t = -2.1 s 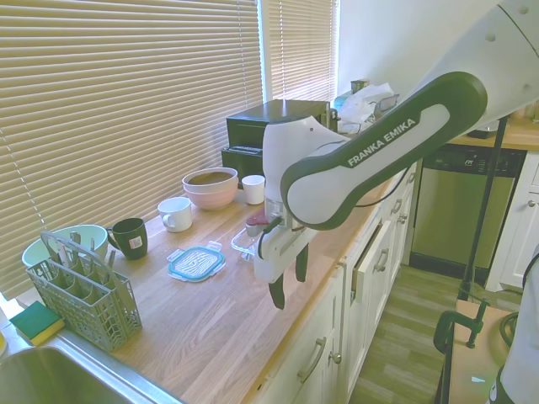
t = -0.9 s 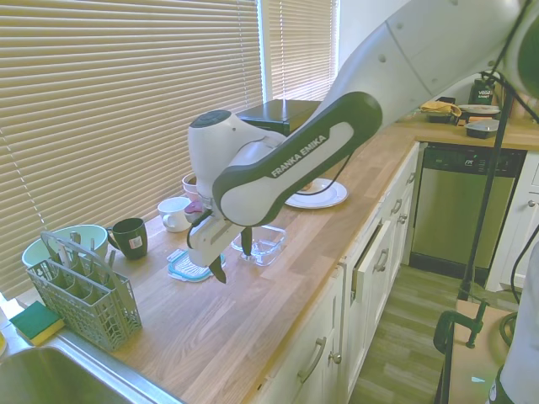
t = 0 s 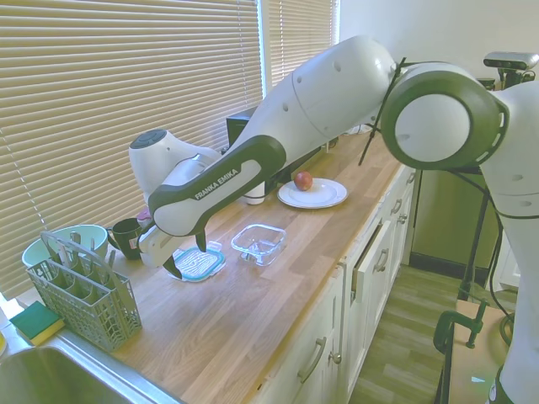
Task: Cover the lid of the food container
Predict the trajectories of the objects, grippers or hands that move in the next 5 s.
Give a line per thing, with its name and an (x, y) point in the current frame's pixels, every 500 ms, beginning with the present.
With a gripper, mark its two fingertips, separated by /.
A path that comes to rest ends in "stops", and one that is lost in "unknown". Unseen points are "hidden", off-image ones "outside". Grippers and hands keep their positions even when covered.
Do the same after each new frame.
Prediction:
clear lid with blue rim: (196, 263) (196, 263) (198, 262) (198, 261) (199, 259) (202, 257) (205, 256) (201, 256) (190, 259) (188, 261) (199, 257)
robot gripper: (181, 279)/(204, 252) (175, 285)/(197, 258) (182, 282)/(203, 255) (180, 284)/(200, 256) (183, 279)/(196, 261) (185, 276)/(195, 263) (188, 272)/(193, 265) (182, 263)/(186, 259) (176, 253)/(179, 249) (180, 246)/(184, 242) (193, 237)/(198, 234)

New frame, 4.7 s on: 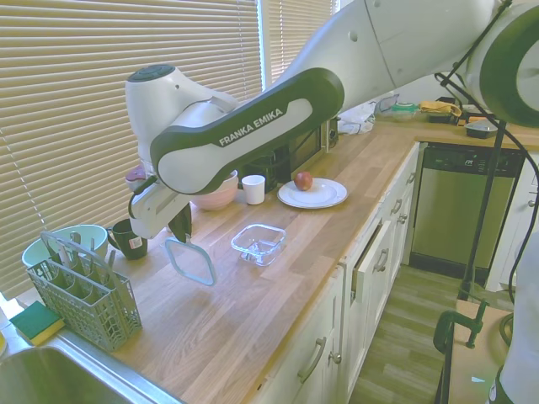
clear lid with blue rim: (190, 262) (207, 253) (224, 244) (236, 236) (244, 242) (245, 238) (248, 235) (246, 234) (240, 234) (235, 230) (238, 226)
robot gripper: (184, 242)/(189, 239) (201, 233)/(206, 229) (218, 223)/(223, 219) (230, 213)/(234, 210) (238, 218)/(242, 215) (239, 214)/(243, 211) (242, 213)/(246, 210) (239, 212)/(244, 208) (233, 212)/(237, 208) (229, 209)/(234, 205) (236, 203)/(240, 199)

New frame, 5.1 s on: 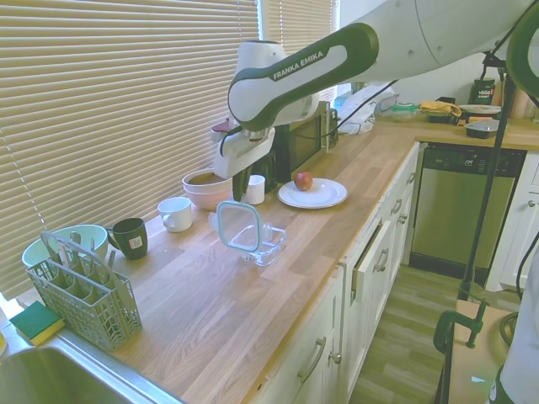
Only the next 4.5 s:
clear lid with blue rim: (239, 226) (245, 222) (250, 225) (252, 228) (253, 231) stops
robot gripper: (237, 202)/(241, 199) (250, 196)/(253, 194) (258, 201)/(261, 198) (262, 206)/(265, 203) (265, 211)/(268, 207) (270, 214)/(273, 211) (266, 220)/(269, 216) (267, 220)/(270, 217) (268, 220)/(271, 217) (265, 220)/(275, 214)

